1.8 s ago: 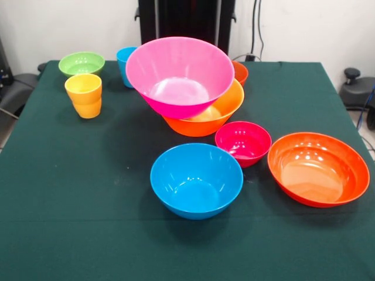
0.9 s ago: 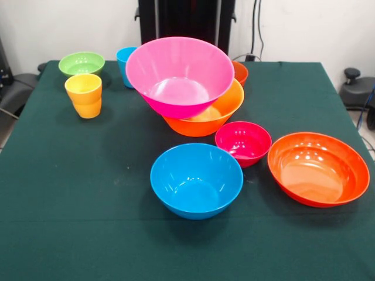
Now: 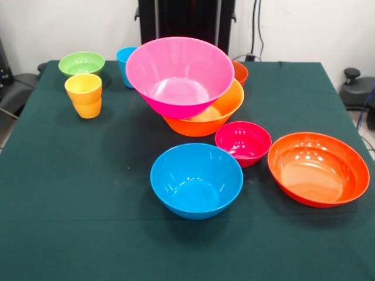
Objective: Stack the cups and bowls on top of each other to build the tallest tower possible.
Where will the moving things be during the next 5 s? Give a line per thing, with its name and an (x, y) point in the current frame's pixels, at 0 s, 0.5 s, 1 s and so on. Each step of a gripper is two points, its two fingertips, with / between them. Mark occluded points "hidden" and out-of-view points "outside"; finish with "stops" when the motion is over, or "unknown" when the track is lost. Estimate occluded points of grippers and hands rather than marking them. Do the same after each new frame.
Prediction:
gripper: outside (129, 6)/(129, 6) (133, 24)/(133, 24) (123, 27)/(123, 27) (116, 35)/(116, 35) (118, 40)/(118, 40) (90, 27)/(90, 27) (86, 26)/(86, 26) (102, 44)/(102, 44) (108, 53)/(108, 53) (111, 58)/(111, 58)

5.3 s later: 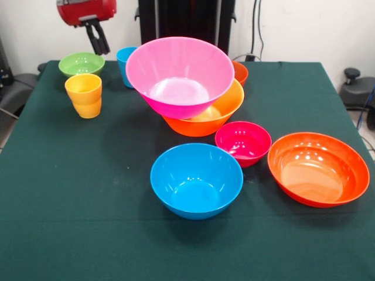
gripper: (107, 55)/(107, 55) (80, 37)/(80, 37) (59, 33)/(59, 33) (67, 45)/(67, 45) (79, 54)/(77, 54) (87, 52)/(68, 56) (97, 63)/(78, 67) (108, 76)/(89, 81) (112, 83)/(94, 88) (116, 88)/(98, 93) (117, 90)/(99, 96)

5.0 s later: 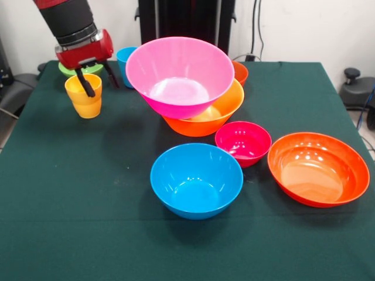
gripper: (117, 90)/(99, 96) (89, 79)/(71, 84) (88, 85)/(71, 90) (86, 90)/(69, 94) (87, 91)/(70, 96) (88, 86)/(71, 90) (88, 65)/(70, 69) (88, 64)/(70, 68) (88, 65)/(70, 69) (91, 74)/(73, 78) (95, 81)/(77, 85)

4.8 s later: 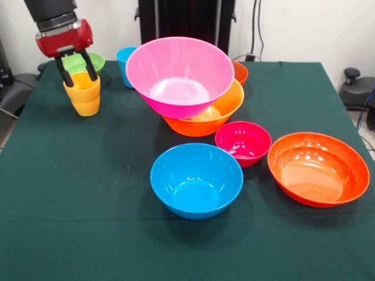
gripper: (95, 81)/(78, 86) (91, 77)/(74, 82) (91, 81)/(73, 86) (87, 88)/(69, 92) (84, 90)/(67, 94) (85, 75)/(67, 79) (86, 61)/(68, 64) (91, 67)/(72, 71) (95, 75)/(77, 79) (93, 77)/(76, 82) (85, 72)/(67, 76)

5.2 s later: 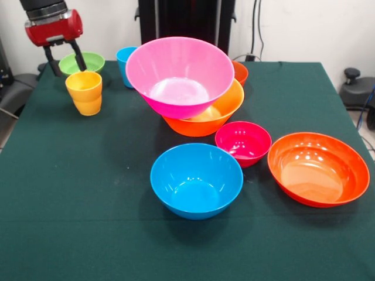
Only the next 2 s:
gripper: (84, 72)/(66, 76) (88, 78)/(70, 82) (85, 91)/(68, 95) (86, 91)/(69, 96) (86, 85)/(68, 89)

